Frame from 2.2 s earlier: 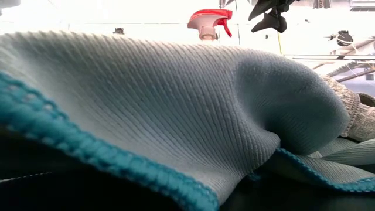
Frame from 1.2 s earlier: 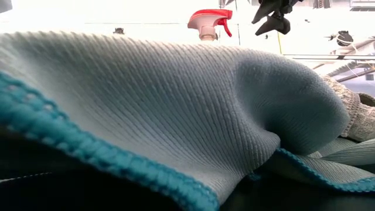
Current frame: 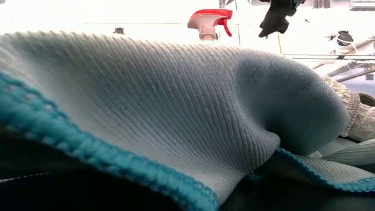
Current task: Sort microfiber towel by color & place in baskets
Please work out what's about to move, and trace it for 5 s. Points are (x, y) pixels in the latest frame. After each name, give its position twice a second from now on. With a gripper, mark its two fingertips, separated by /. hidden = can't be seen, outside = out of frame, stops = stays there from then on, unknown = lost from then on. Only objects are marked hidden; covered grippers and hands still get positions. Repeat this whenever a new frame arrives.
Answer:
grey microfiber towel: (343, 111) (343, 111) (343, 111) (343, 111) (343, 112) (344, 118) (346, 123) (329, 108) (291, 70) (250, 25) (244, 6)
robot's right gripper: (261, 28)/(260, 36) (262, 24)/(260, 34) (270, 1)/(263, 17) (289, 20)/(276, 39) (285, 36)/(257, 55) (293, 62)/(250, 76) (286, 138)/(251, 138) (267, 125)/(265, 126) (249, 38)/(249, 38) outside outside

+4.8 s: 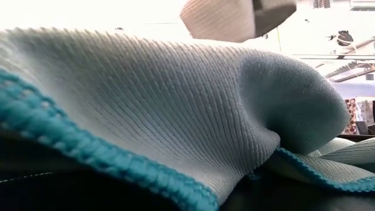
grey microfiber towel: (237, 9) (253, 3) (261, 19) (270, 36) hidden hidden hidden hidden hidden hidden hidden
robot's right gripper: outside outside outside (266, 5)/(266, 5) (254, 33)/(254, 33) (252, 64)/(252, 64) (256, 84)/(256, 84) (263, 94)/(263, 94) (261, 94)/(262, 94) (261, 82)/(264, 83) (259, 69)/(262, 71)

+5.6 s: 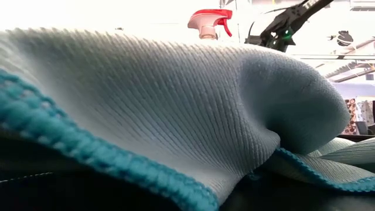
light blue microfiber towel: (179, 113) (179, 113) (179, 113) (179, 113) (179, 113) (179, 113) (178, 116) (177, 123) (176, 129) stops
robot's left gripper: outside outside outside outside (149, 29)/(157, 18) (160, 65)/(166, 61) (173, 96)/(179, 92) (180, 118)/(190, 115) (185, 130)/(192, 130) (179, 126)/(180, 126) (185, 85)/(185, 85)
robot's right gripper: (257, 103)/(258, 103) (256, 113)/(256, 113) (252, 89)/(252, 89) (228, 54)/(230, 60) (235, 34)/(235, 45) (246, 21)/(245, 32) (246, 17)/(245, 30) (248, 9)/(246, 25) (250, 1)/(247, 19) outside/(249, 16) outside/(242, 16)

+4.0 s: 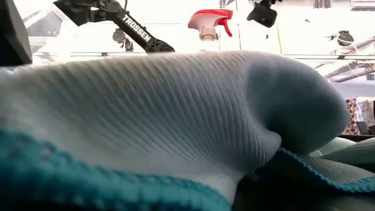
grey microfiber towel: hidden hidden hidden hidden hidden (201, 25) (201, 20) (201, 19) (202, 20) (202, 20) (215, 24)
robot's left gripper: (185, 130)/(192, 130) (179, 126)/(180, 126) (185, 85)/(185, 85) (190, 48)/(190, 47) (198, 25)/(198, 24) (203, 7)/(203, 6) (204, 1)/(204, 0) (203, 5)/(203, 3) (197, 20)/(201, 11) (197, 8)/outside outside
robot's right gripper: (250, 1)/(247, 19) outside/(249, 16) outside/(242, 16) (230, 0)/(230, 12) outside/(222, 15) (211, 15)/(214, 29) (207, 14)/(208, 26) (207, 21)/(207, 21) (213, 39)/(213, 39) (204, 30)/(204, 31) (225, 6)/(225, 6)

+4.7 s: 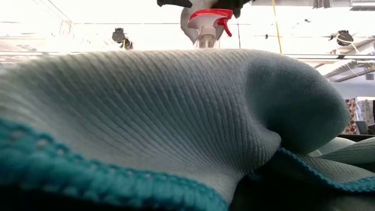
grey microfiber towel: (203, 21) (223, 26) (243, 31) (260, 36) (263, 39) hidden hidden hidden hidden hidden hidden
robot's left gripper: (194, 3)/outside outside outside outside outside outside outside outside outside outside outside
robot's right gripper: (210, 15)/(210, 15) (237, 10)/(237, 10) (255, 27)/(255, 27) (258, 29)/(258, 29) (262, 31)/(262, 32) (261, 53)/(261, 53) (256, 74)/(256, 74) (255, 92)/(255, 92) (256, 109)/(256, 109) (257, 121)/(258, 121) (268, 121)/(269, 121)

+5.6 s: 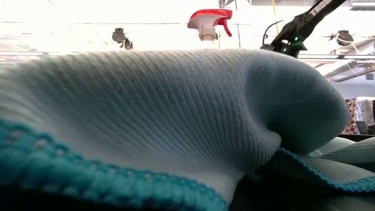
light blue microfiber towel: (176, 126) (176, 126) (176, 126) (176, 126) (176, 126) (176, 126) (180, 125) (203, 142) (239, 122) (271, 88) (280, 42)
clear spray bottle with red trigger: (207, 83) (207, 83) (207, 83) (207, 83) (207, 83) (207, 83) hidden (207, 83) (206, 83) (203, 83) (199, 83)
robot's left gripper: outside outside outside outside outside (240, 69)/(216, 57) (273, 113)/(251, 108) (274, 147)/(262, 149) (253, 133)/(252, 133) (261, 36)/(261, 35) outside
robot's right gripper: (269, 108)/(277, 110) (268, 75)/(278, 80) (271, 40)/(276, 50) (278, 5)/(276, 21) outside/(282, 9) outside/(285, 5) outside/(286, 7) outside/(288, 11) outside/(288, 8) outside outside

